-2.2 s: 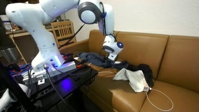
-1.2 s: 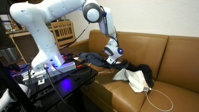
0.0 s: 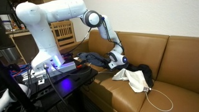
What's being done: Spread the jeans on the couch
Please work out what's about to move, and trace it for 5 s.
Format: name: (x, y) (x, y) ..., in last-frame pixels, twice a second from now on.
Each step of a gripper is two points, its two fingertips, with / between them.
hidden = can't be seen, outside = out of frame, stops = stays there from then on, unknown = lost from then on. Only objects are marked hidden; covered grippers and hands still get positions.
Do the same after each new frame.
gripper: (104, 64)/(110, 65) (104, 63)/(110, 64) (107, 67)/(113, 67) (110, 67)/(116, 66) (111, 60)/(117, 56) (112, 50)/(117, 45) (110, 60)/(116, 57) (112, 63)/(118, 62) (107, 61)/(112, 62) (108, 64)/(114, 64) (106, 64)/(112, 65)

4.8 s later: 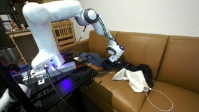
blue jeans: (100, 61) (100, 61) (100, 61) (100, 61) (100, 61) (100, 61) (100, 61) (100, 61) (101, 61) (103, 59) (106, 55)
gripper: (107, 65)/(113, 66) (105, 61)/(112, 63) (103, 66)/(110, 67) (107, 73)/(113, 71) (111, 69)/(116, 66) (110, 67)/(116, 65) (110, 67)/(115, 64) (111, 66)/(114, 65) (115, 64)/(116, 64) (118, 51)/(119, 50) (118, 40)/(118, 39)

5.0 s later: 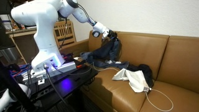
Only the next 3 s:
blue jeans: (106, 55) (107, 57) (107, 61) stops
gripper: (118, 40)/(118, 39) (121, 43)/(121, 42) (123, 59)/(123, 58) (123, 62)/(126, 58) (123, 64)/(128, 59) (123, 66)/(128, 63) (124, 66)/(130, 62)

